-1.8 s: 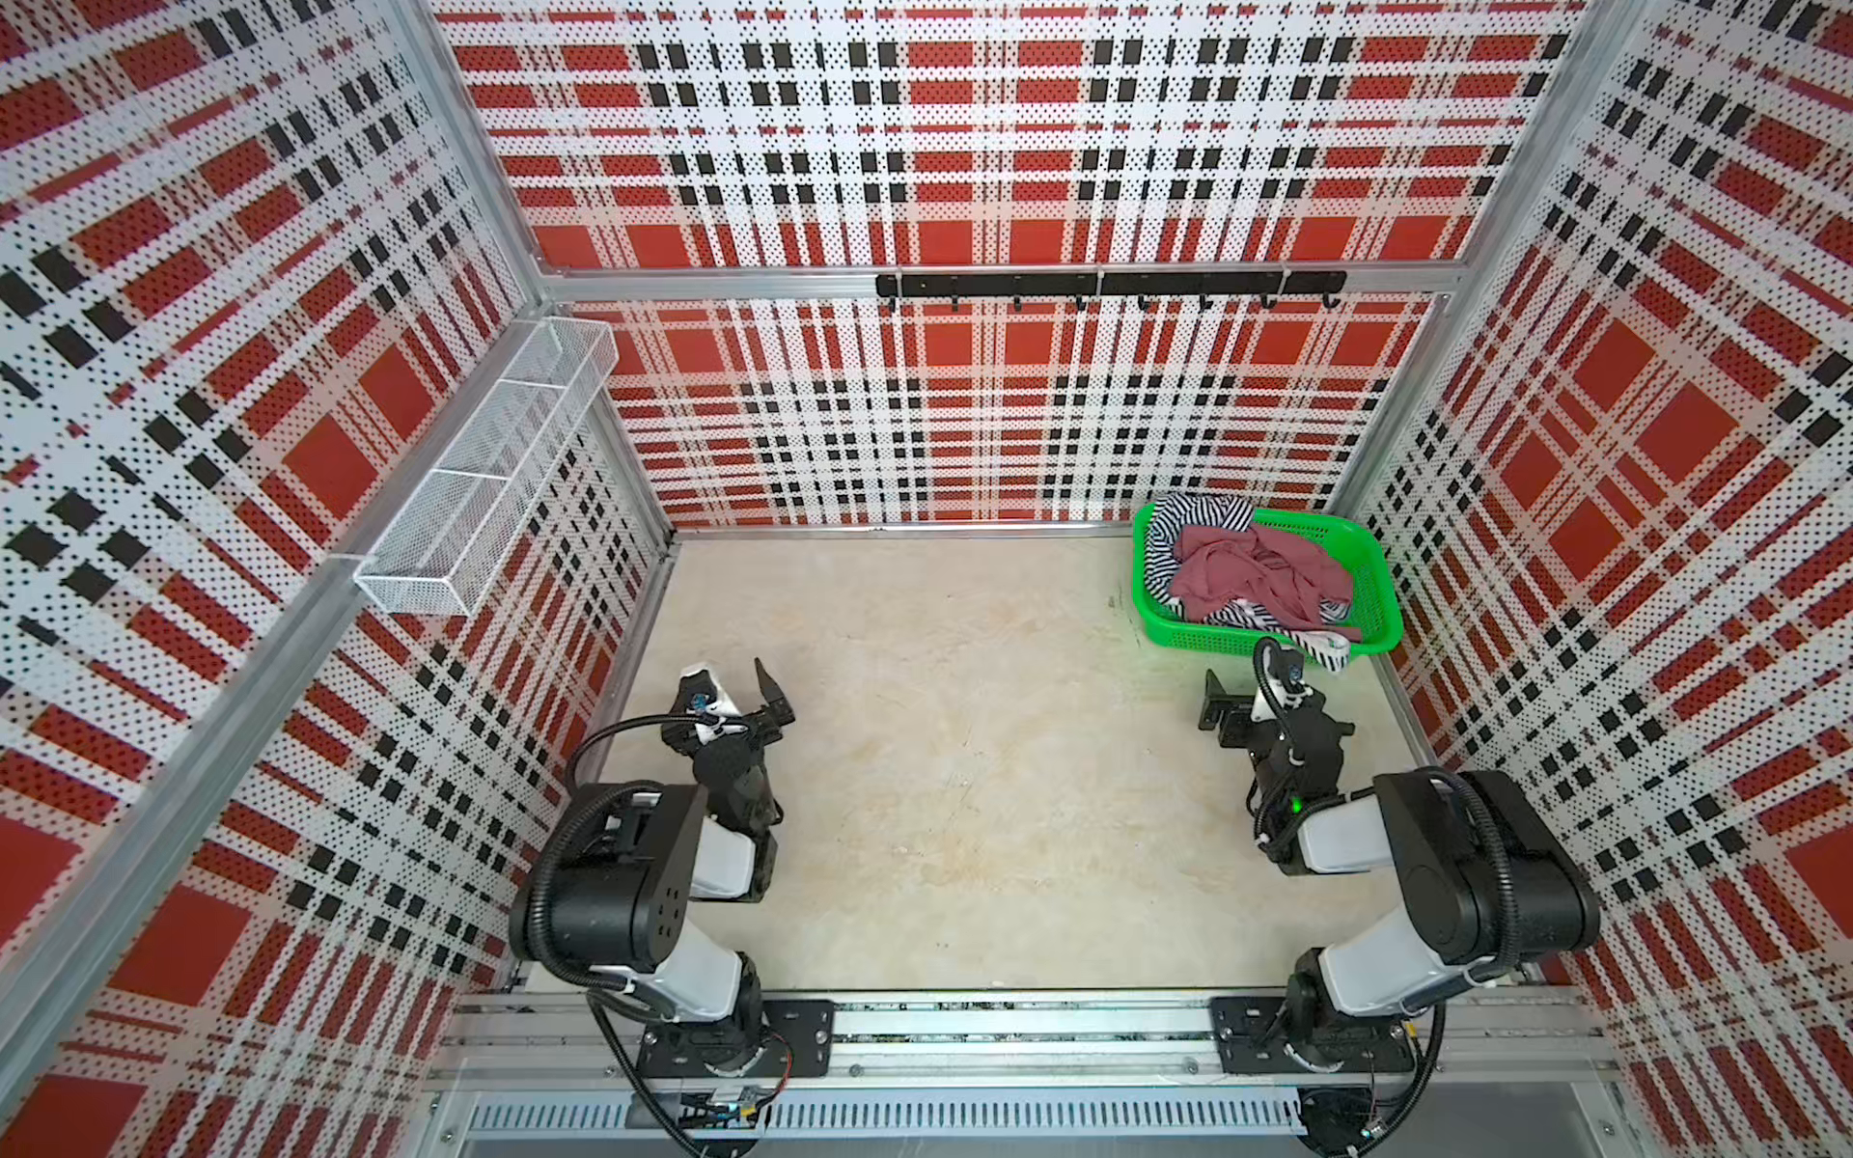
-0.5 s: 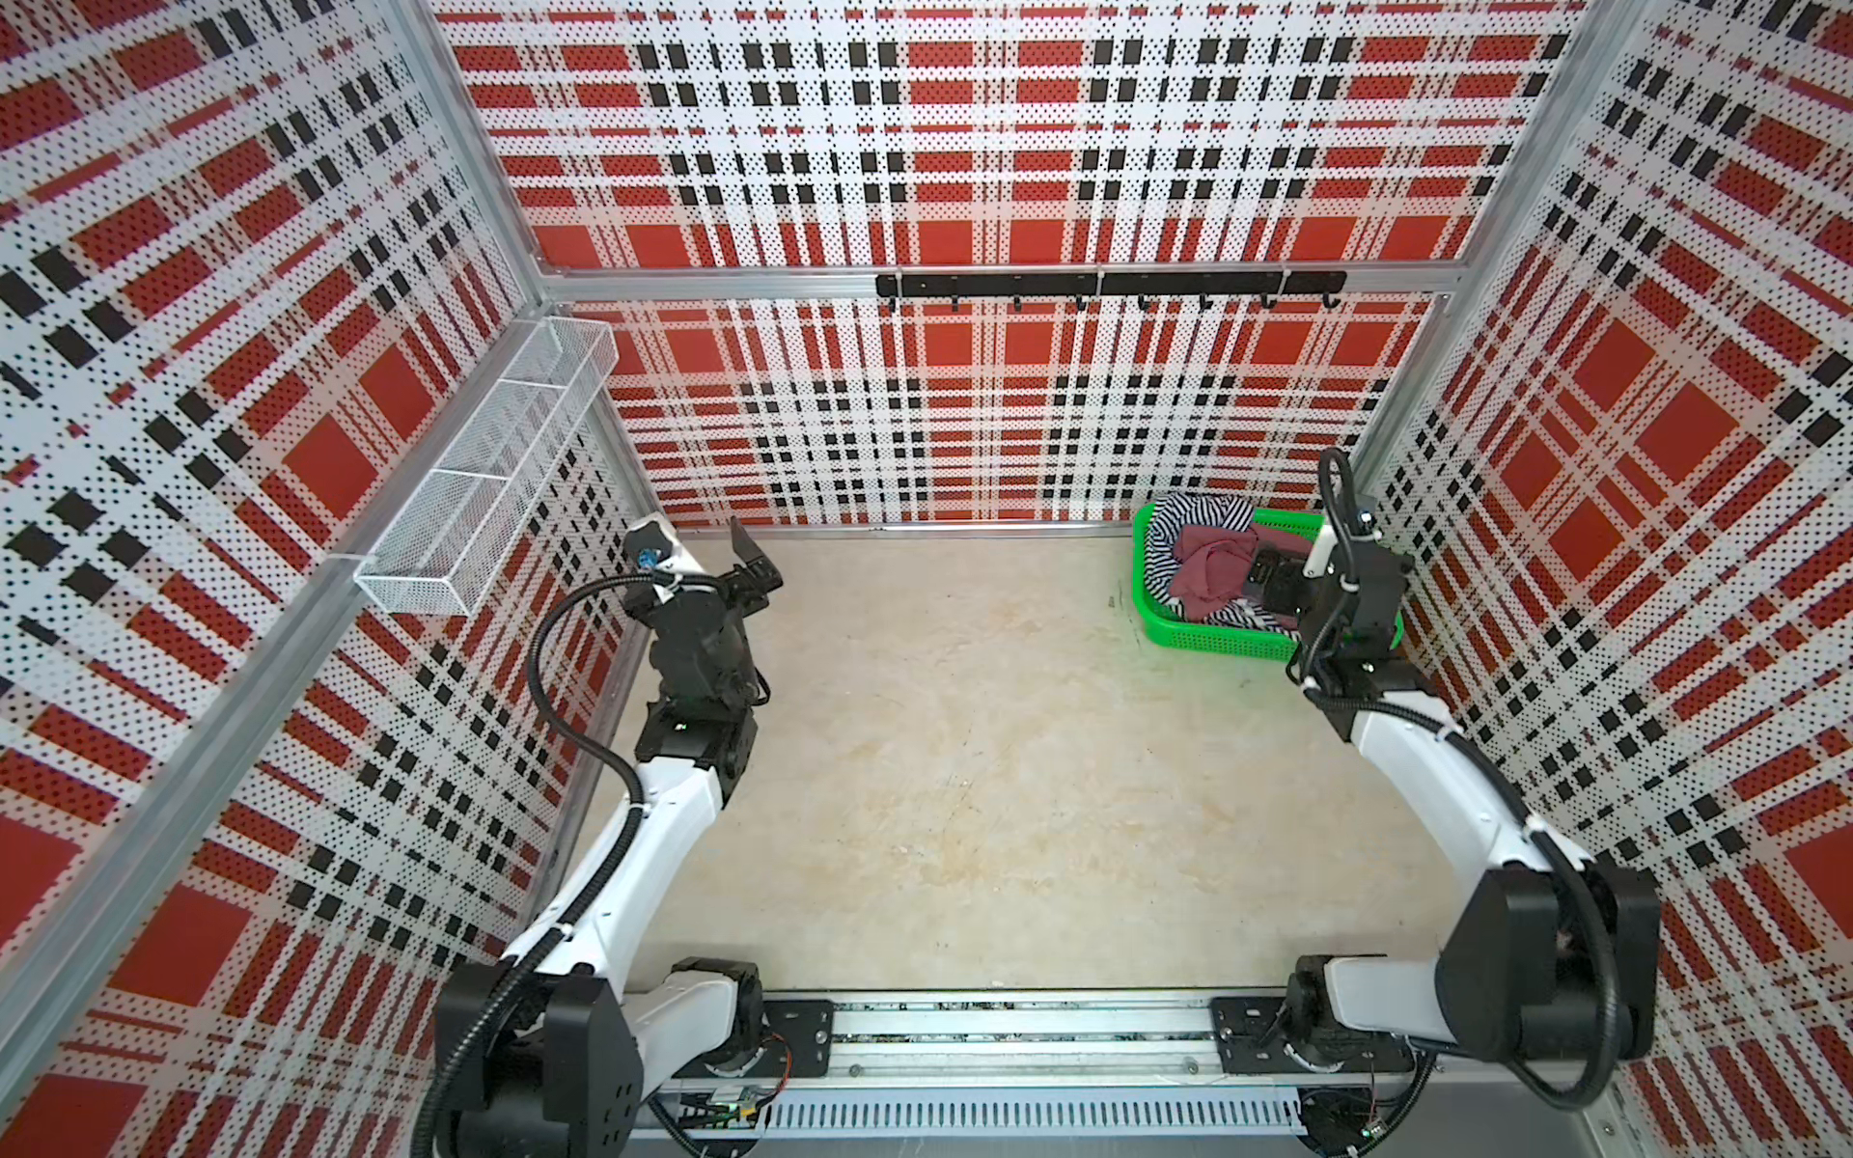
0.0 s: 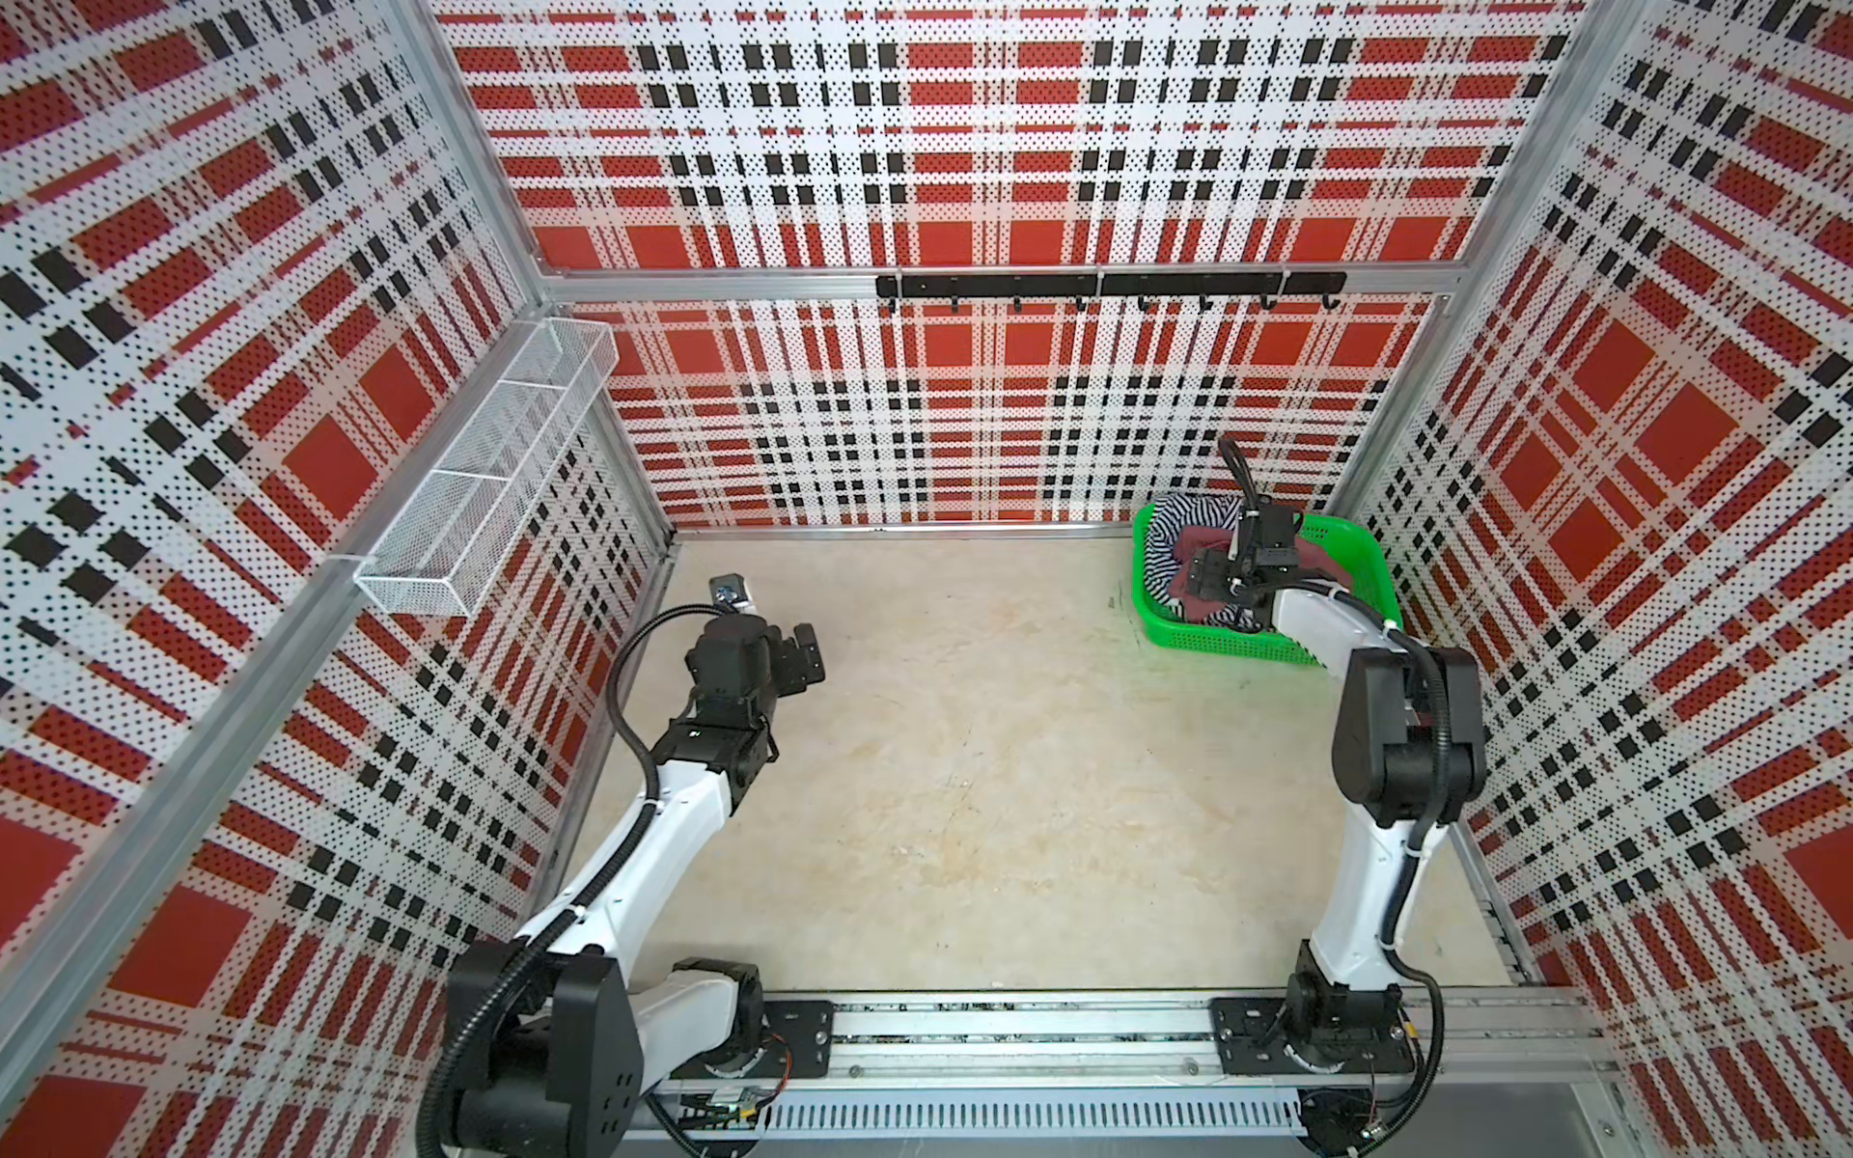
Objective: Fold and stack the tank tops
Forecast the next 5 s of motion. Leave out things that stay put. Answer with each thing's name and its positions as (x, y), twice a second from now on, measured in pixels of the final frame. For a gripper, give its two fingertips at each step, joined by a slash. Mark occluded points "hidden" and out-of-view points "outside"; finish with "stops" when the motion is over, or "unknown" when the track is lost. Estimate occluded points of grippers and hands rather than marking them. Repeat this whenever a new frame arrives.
dusty red tank top: (1259, 576) (1259, 576) (1256, 574) (1198, 554) (1046, 611) (954, 685) (947, 698) (947, 698) (952, 692) (935, 651) (938, 585)
robot's left gripper: (730, 644)/(804, 629) (732, 644)/(806, 630) (728, 642)/(803, 627) (721, 640)/(795, 624) (699, 634)/(767, 610) (674, 639)/(738, 608) (823, 777)/(867, 752) (861, 766)/(888, 747) (880, 732)/(882, 731) (780, 605)/(781, 603) (762, 464)/(764, 463)
robot's right gripper: (1199, 566)/(1258, 577) (1189, 547)/(1222, 556) (1195, 561)/(1197, 561) (1193, 435)/(1195, 436) (982, 457)/(984, 456) (839, 613)/(888, 586) (1082, 634)/(1127, 633) (1088, 654)/(1123, 656) (1103, 650)/(1105, 650) (1119, 563)/(1120, 563) (1155, 462)/(1156, 462)

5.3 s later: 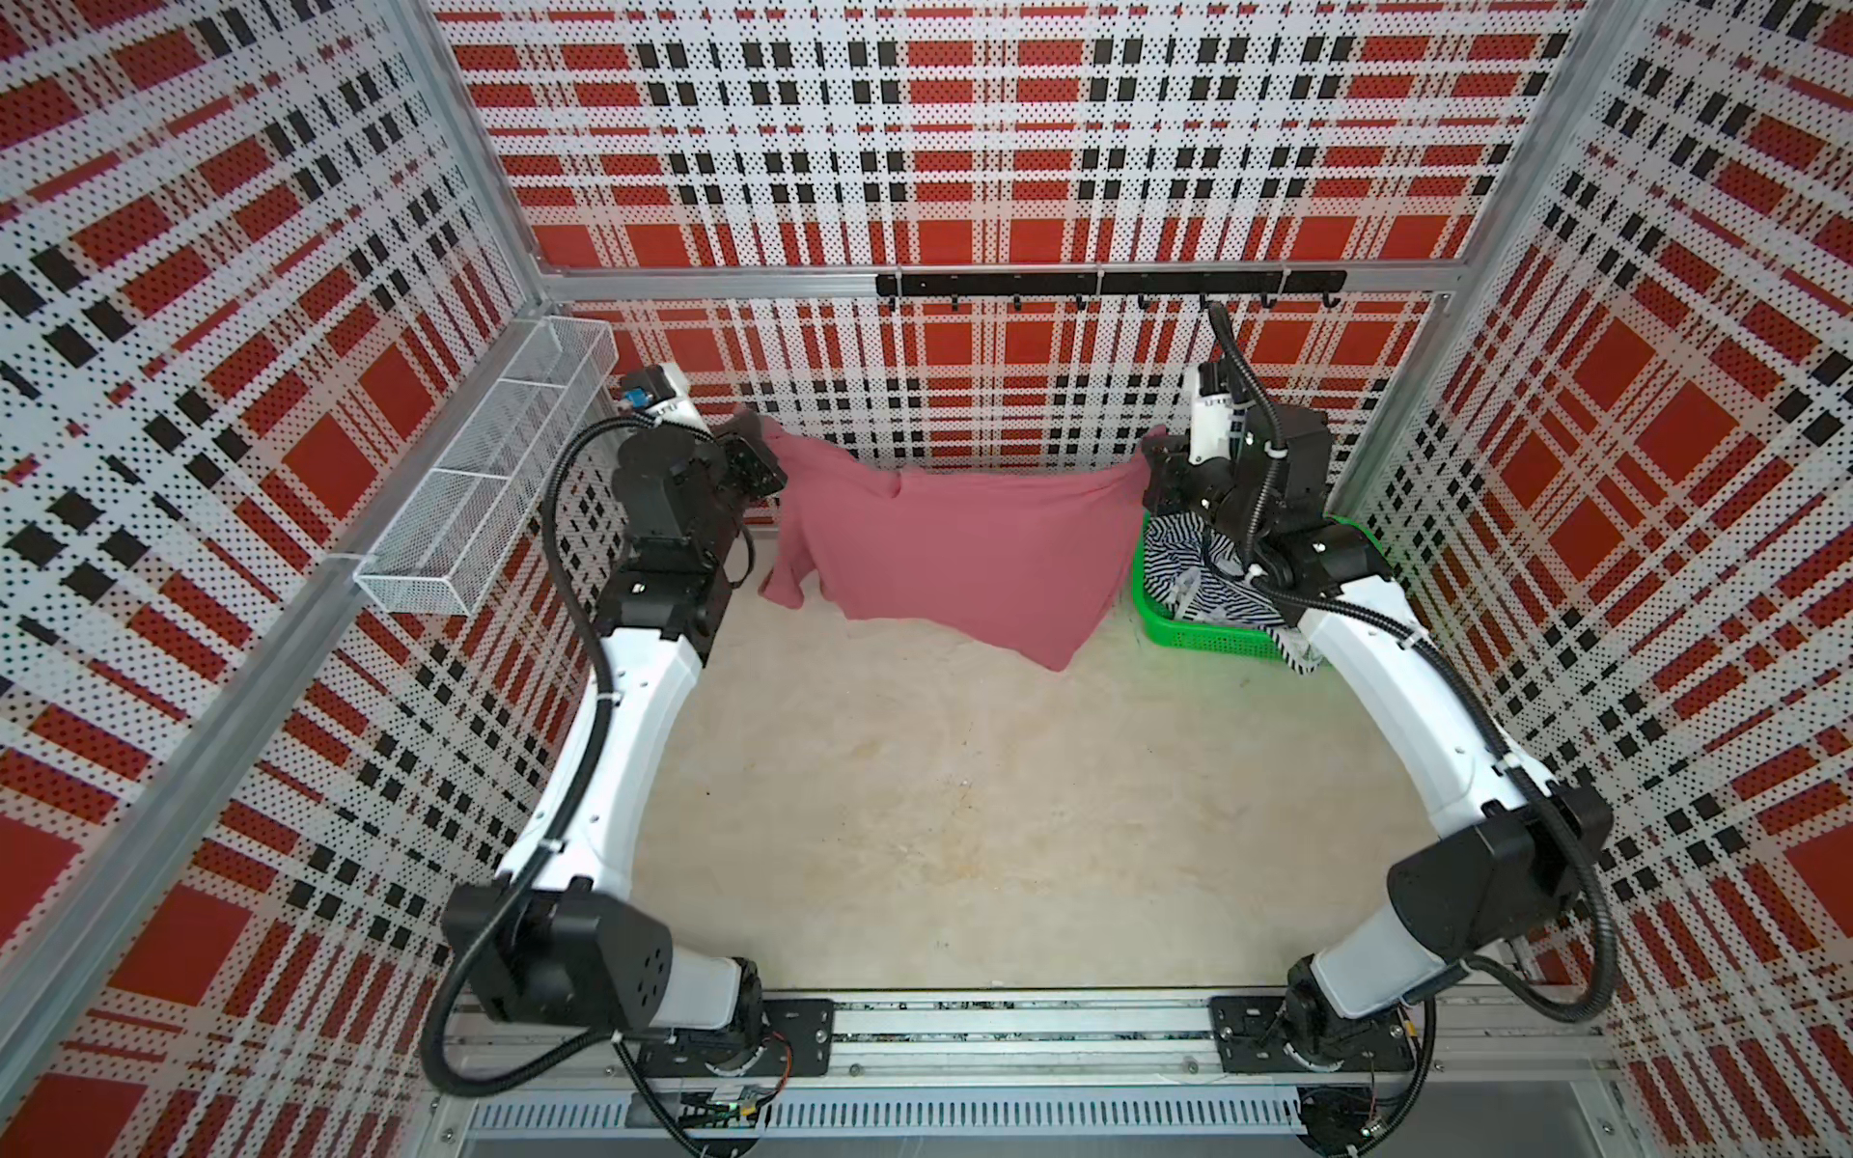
dusty red tank top: (955, 544) (979, 533) (938, 666) (948, 711) (958, 756) (958, 756) (950, 727) (921, 703) stops
robot's left gripper: (755, 419)/(757, 418) (813, 417)/(815, 416) (784, 631)/(786, 630) (707, 588)/(708, 587) (756, 630)/(805, 611) (813, 705)/(845, 693) (860, 634)/(878, 624) (908, 539)/(952, 533) (877, 700)/(922, 694) (868, 869)/(913, 848) (873, 858)/(896, 846)
robot's right gripper: (1150, 443)/(1152, 443) (1126, 450)/(1128, 450) (1076, 649)/(1077, 649) (1096, 625)/(1097, 625) (1059, 595)/(1093, 594) (1068, 673)/(1091, 669) (1060, 729)/(1065, 728) (1008, 713)/(1034, 710) (1093, 684)/(1116, 683) (1103, 681)/(1128, 680) (1096, 720)/(1121, 718)

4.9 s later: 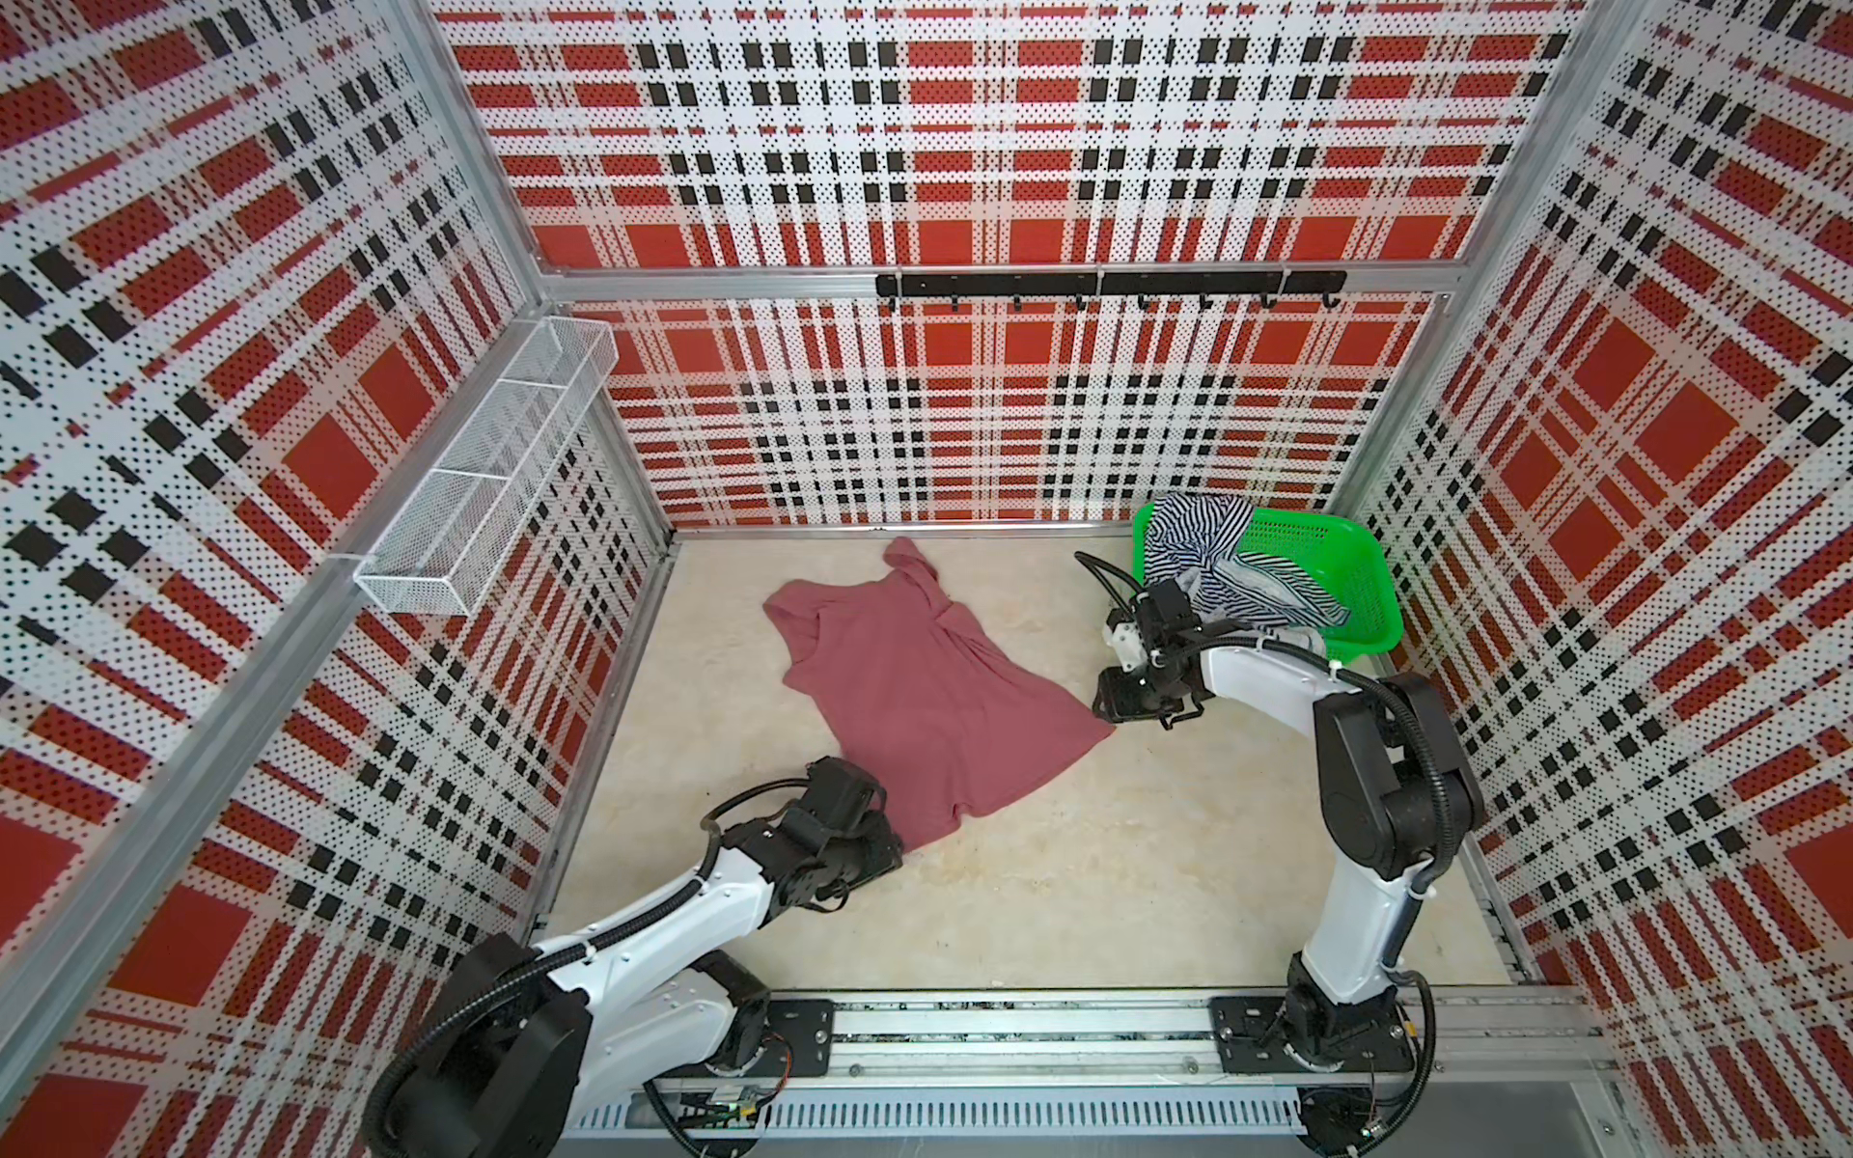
dusty red tank top: (929, 698) (929, 692) (943, 608) (925, 564) (926, 572) (944, 420) (964, 634) (973, 721) stops
robot's left gripper: (871, 861)/(900, 845) (883, 832)/(884, 831) (848, 578)/(850, 578) (749, 410)/(751, 409) (722, 409)/(724, 409) (781, 335)/(783, 334) (845, 695)/(847, 694) (836, 827)/(871, 802) (820, 711)/(865, 688) (864, 635)/(893, 621) (813, 735)/(839, 715)
robot's right gripper: (1096, 711)/(1120, 709) (1099, 734)/(1100, 734) (1111, 564)/(1112, 564) (1173, 447)/(1175, 447) (1129, 394)/(1131, 394) (1116, 359)/(1117, 359) (1099, 678)/(1099, 678) (1135, 830)/(1152, 834) (1077, 731)/(1101, 730) (1064, 759)/(1084, 760) (1067, 652)/(1086, 651)

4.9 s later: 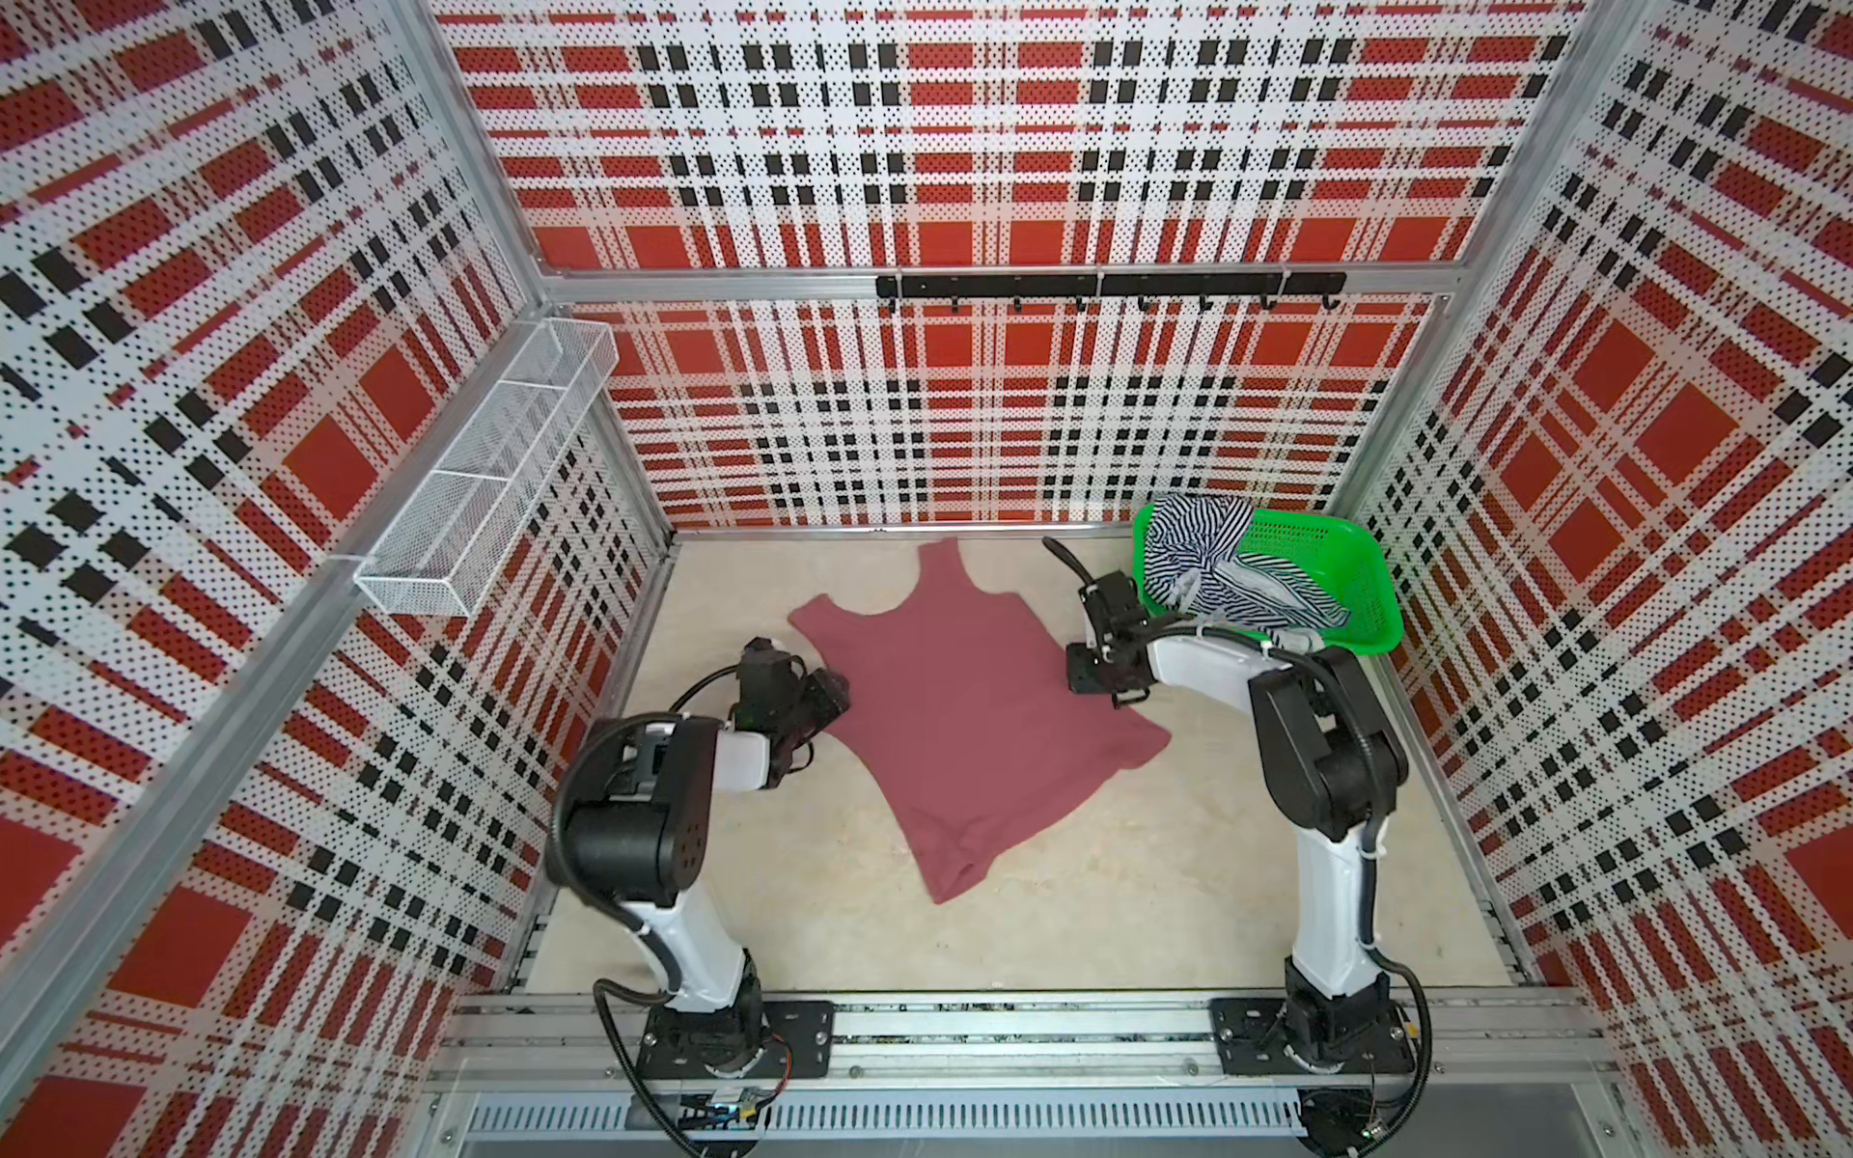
dusty red tank top: (964, 712) (950, 725) (933, 720) (918, 706) stops
robot's left gripper: (825, 699)/(849, 681) (810, 681)/(844, 662) (846, 674)/(877, 661) (786, 728)/(822, 706) (825, 690)/(860, 670) (826, 672)/(871, 651) (819, 727)/(863, 709) (829, 838)/(869, 816) (833, 824)/(866, 804) (849, 812)/(858, 807) (855, 822)/(860, 820)
robot's right gripper: (1072, 677)/(1091, 677) (1059, 674)/(1078, 672) (1050, 723)/(1065, 723) (1056, 648)/(1073, 646) (1024, 744)/(1040, 741) (1087, 769)/(1110, 769) (1068, 775)/(1101, 772) (1073, 796)/(1101, 794) (1066, 793)/(1090, 792) (1071, 797)/(1080, 797) (1083, 803)/(1085, 803)

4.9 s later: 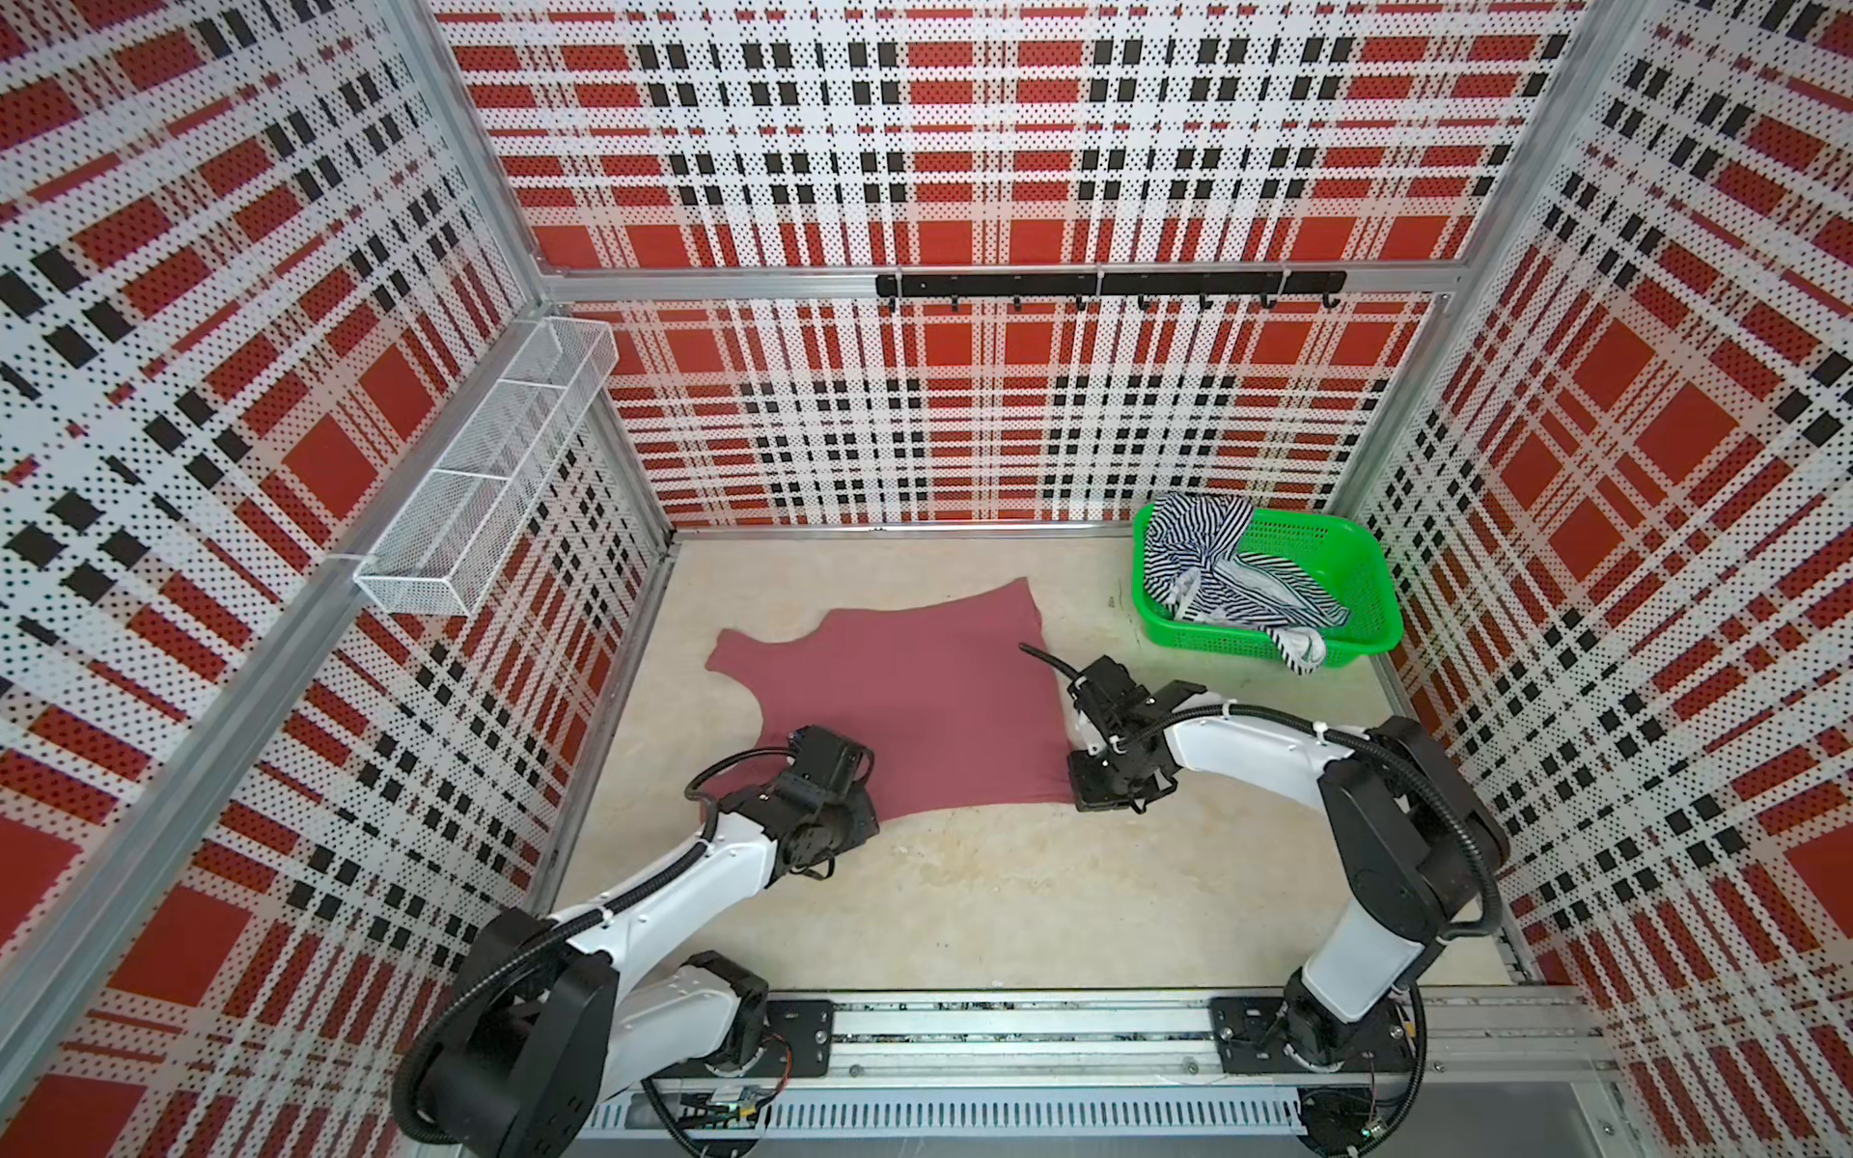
dusty red tank top: (912, 712) (909, 692) (912, 692) (908, 686) (906, 683) (906, 683) (938, 689) (970, 695) stops
robot's left gripper: (853, 824)/(858, 822) (848, 777)/(853, 776) (843, 734)/(848, 733) (825, 691)/(864, 689) (741, 749)/(798, 735) (773, 697)/(812, 678) (849, 668)/(884, 655) (847, 646)/(900, 633) (785, 756)/(845, 746) (786, 789)/(841, 779) (804, 807)/(840, 805)
robot's right gripper: (1084, 803)/(1085, 803) (1065, 755)/(1067, 755) (1068, 696)/(1069, 695) (1050, 642)/(1065, 639) (1061, 700)/(1087, 698) (1016, 652)/(1027, 652) (1056, 701)/(1069, 702) (1103, 711)/(1124, 712) (1125, 745)/(1162, 746) (1144, 736)/(1180, 738) (1141, 734)/(1178, 736)

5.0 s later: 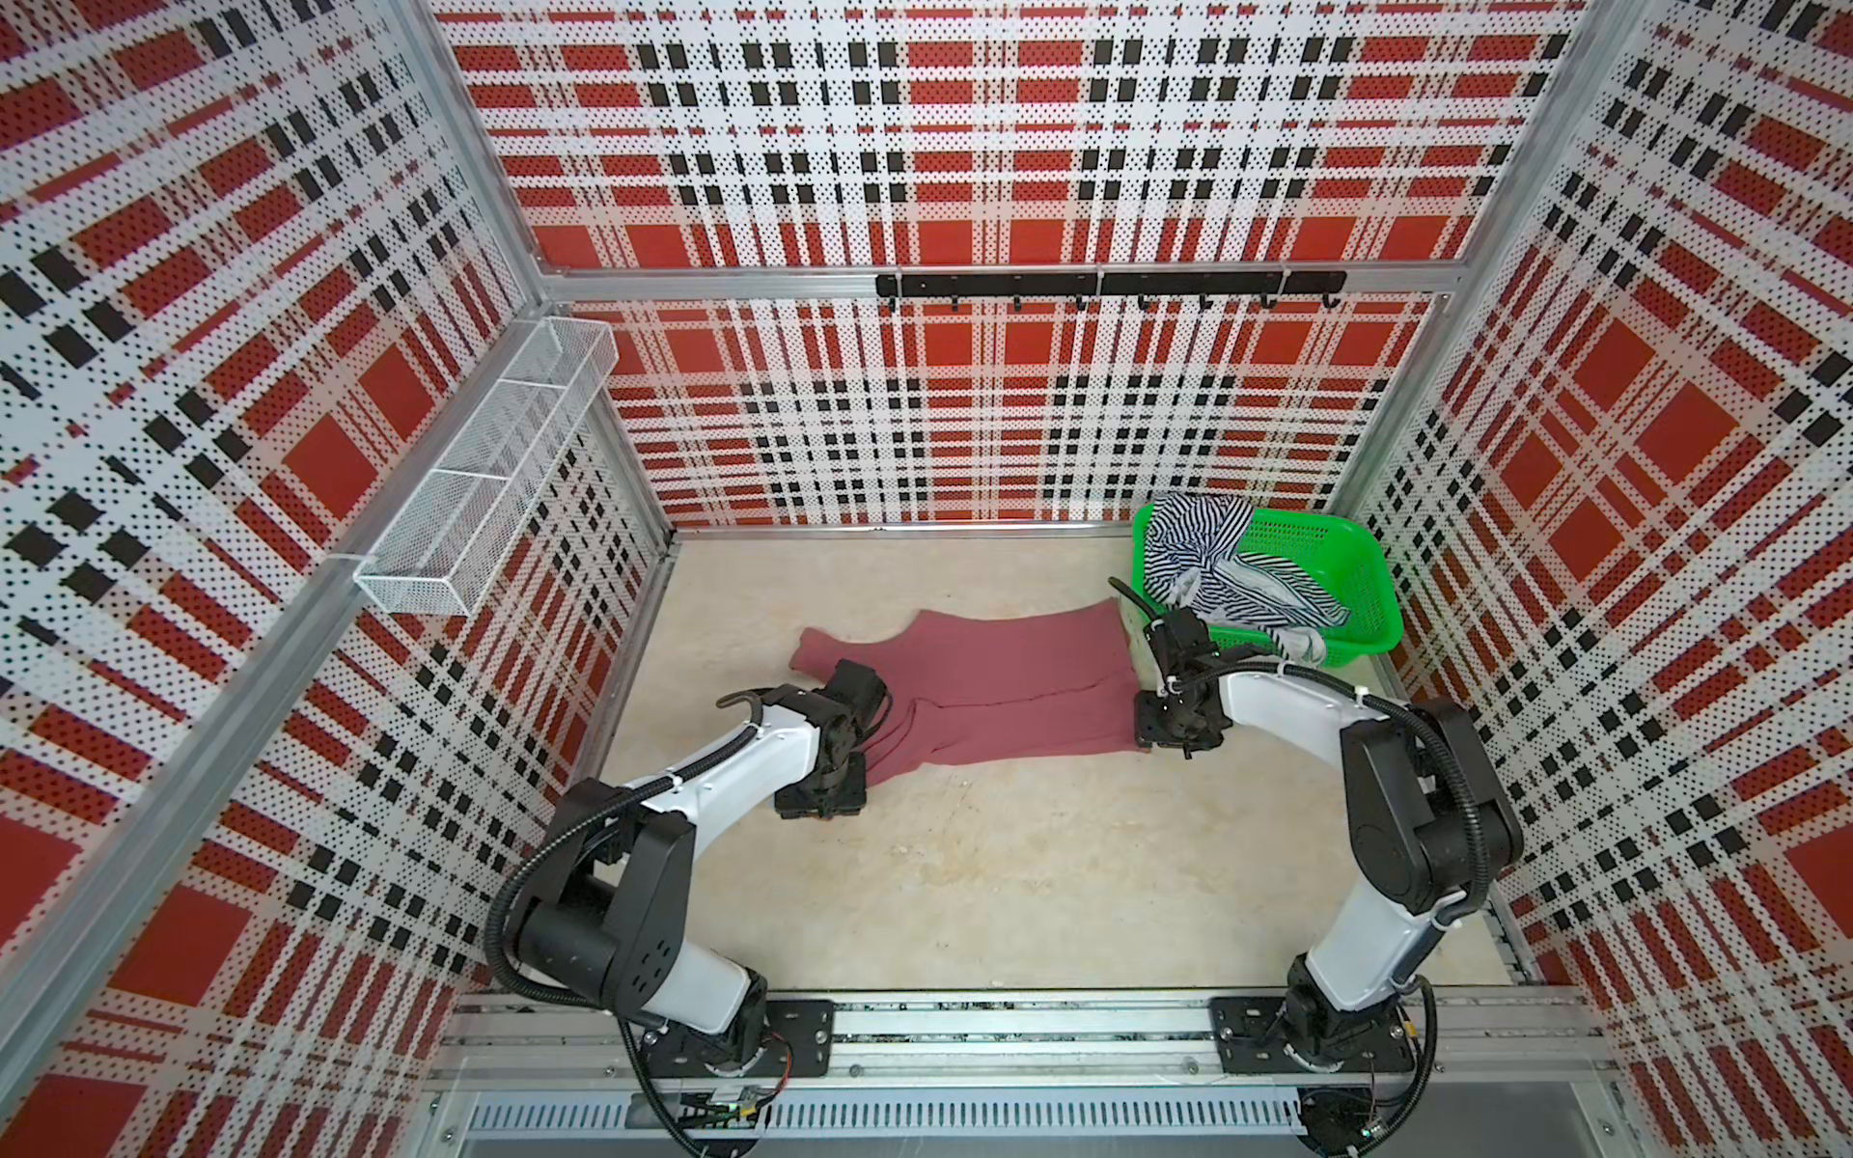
dusty red tank top: (976, 689) (978, 689) (979, 689) (977, 689) (975, 689) (957, 687) (940, 688) (938, 689) (938, 689) (944, 738) (941, 758)
robot's left gripper: (804, 807)/(840, 805) (809, 788)/(811, 788) (777, 769)/(779, 768) (765, 752)/(772, 752) (754, 742)/(789, 741) (713, 728)/(763, 723) (706, 710)/(770, 695) (751, 645)/(798, 633) (885, 697)/(910, 691) (884, 765)/(910, 758) (870, 644)/(905, 640)
robot's right gripper: (1141, 734)/(1178, 736) (1147, 729)/(1184, 732) (1152, 730)/(1187, 733) (1153, 728)/(1187, 730) (1147, 712)/(1182, 714) (1153, 701)/(1190, 701) (1065, 672)/(1099, 671) (1053, 694)/(1081, 694) (1048, 719)/(1060, 719) (1078, 770)/(1091, 770) (1073, 660)/(1094, 657)

